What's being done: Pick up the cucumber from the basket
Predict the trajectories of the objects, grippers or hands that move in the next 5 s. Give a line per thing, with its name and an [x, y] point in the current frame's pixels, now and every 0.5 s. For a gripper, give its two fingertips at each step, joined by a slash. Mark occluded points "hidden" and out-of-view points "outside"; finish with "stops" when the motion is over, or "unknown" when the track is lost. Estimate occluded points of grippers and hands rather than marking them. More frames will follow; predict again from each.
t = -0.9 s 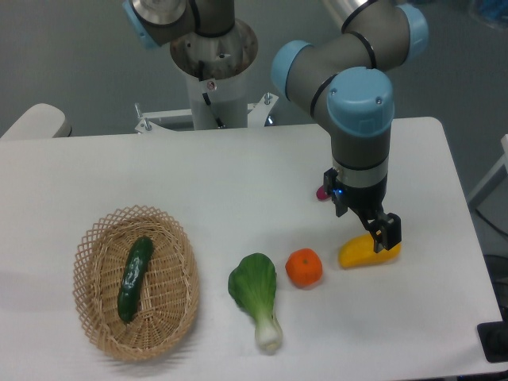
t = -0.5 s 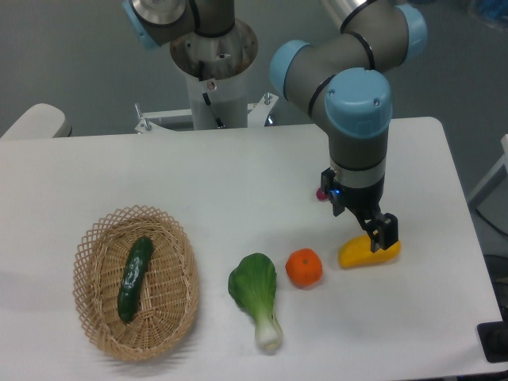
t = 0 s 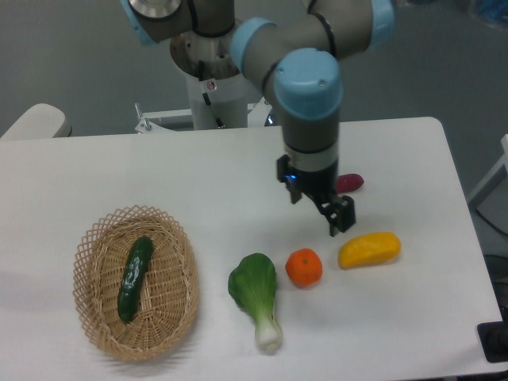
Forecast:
dark green cucumber: [134, 279] [134, 279] [134, 279] [134, 279] [134, 279] [134, 279] [134, 279] [133, 283] [153, 290] [230, 281] [285, 265]
gripper: [333, 232]/[298, 201] [269, 230]/[224, 214] [207, 254]/[159, 249] [173, 279]/[128, 270] [164, 280]/[123, 271] [157, 276]/[116, 266] [154, 277]/[118, 268] [139, 279]/[132, 277] [146, 288]/[139, 286] [233, 280]/[226, 277] [321, 251]/[314, 247]

